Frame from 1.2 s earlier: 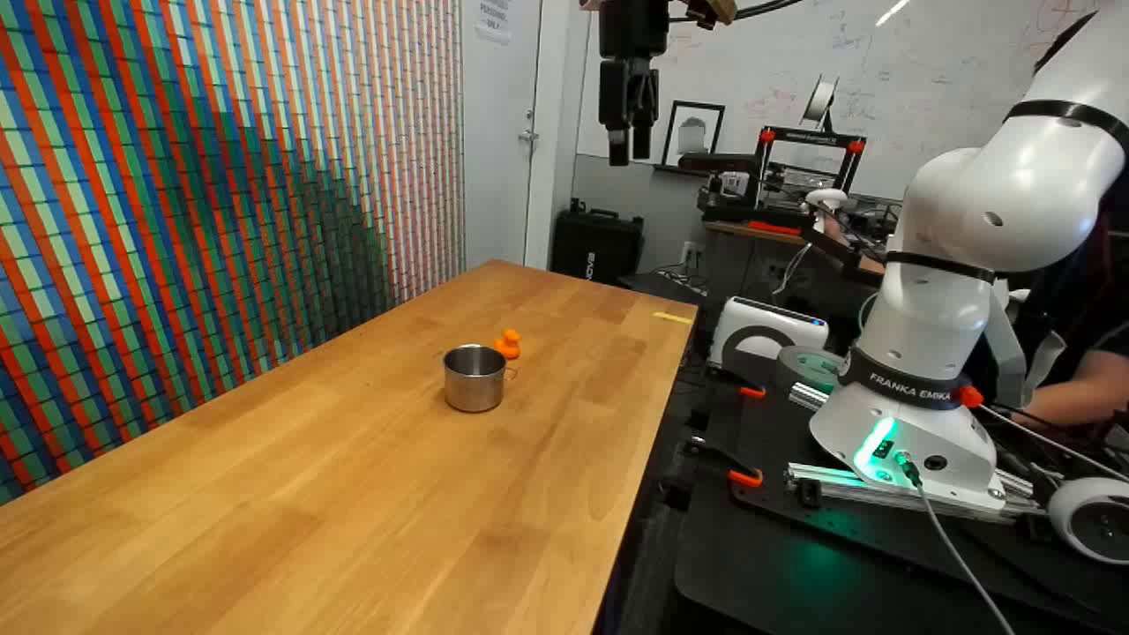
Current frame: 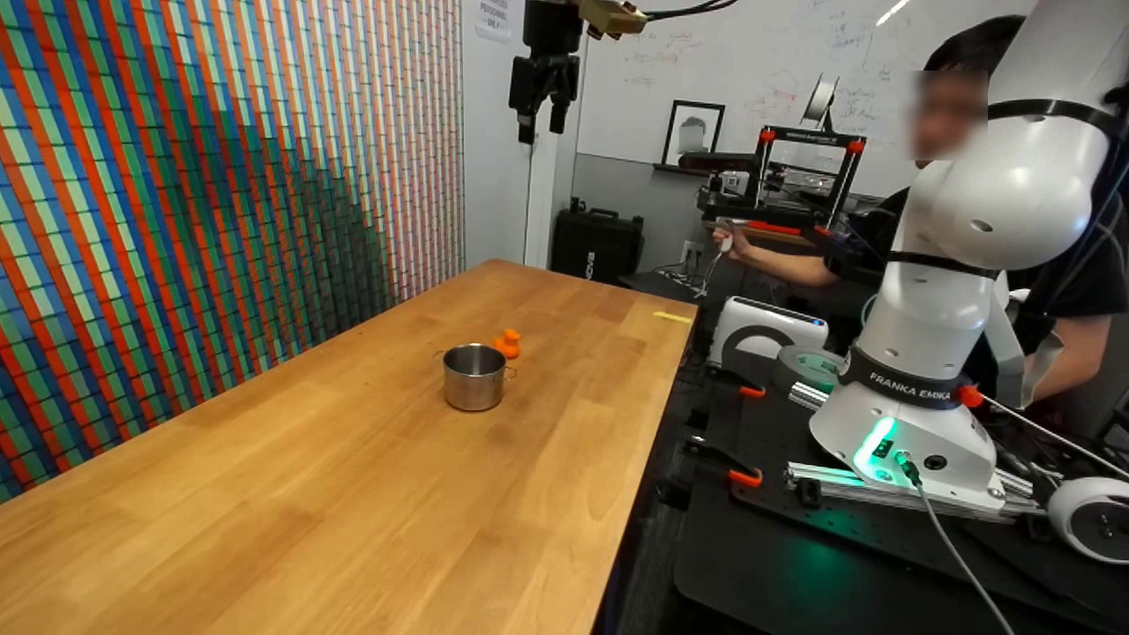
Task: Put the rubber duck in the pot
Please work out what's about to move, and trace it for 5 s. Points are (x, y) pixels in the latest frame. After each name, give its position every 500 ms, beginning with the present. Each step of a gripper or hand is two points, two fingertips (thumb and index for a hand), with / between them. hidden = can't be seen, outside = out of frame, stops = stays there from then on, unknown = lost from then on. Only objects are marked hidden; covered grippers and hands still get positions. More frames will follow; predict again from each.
orange rubber duck: (506, 346) (506, 346) (506, 346) (506, 346) (507, 345) (506, 331) (499, 292) (489, 277) (476, 330) (472, 381) hidden
human hand: (730, 228)/(713, 233) (708, 279)/(690, 289) (703, 312)/(691, 325) (699, 328)/(688, 340) (701, 325)/(689, 339) (706, 314)/(692, 329) (716, 287)/(699, 299) (714, 272)/(695, 281) (702, 268)/(681, 276) (737, 242)/(714, 249) (789, 221)/(765, 228)
gripper: (556, 133)/(528, 143) (538, 204)/(511, 218) (536, 278)/(512, 296) (527, 316)/(505, 337) (520, 344)/(504, 361) (515, 346)/(505, 354) (511, 299)/(500, 305) (496, 285)/(484, 291) (482, 316)/(470, 324) (486, 300)/(461, 314) (537, 205)/(513, 217)

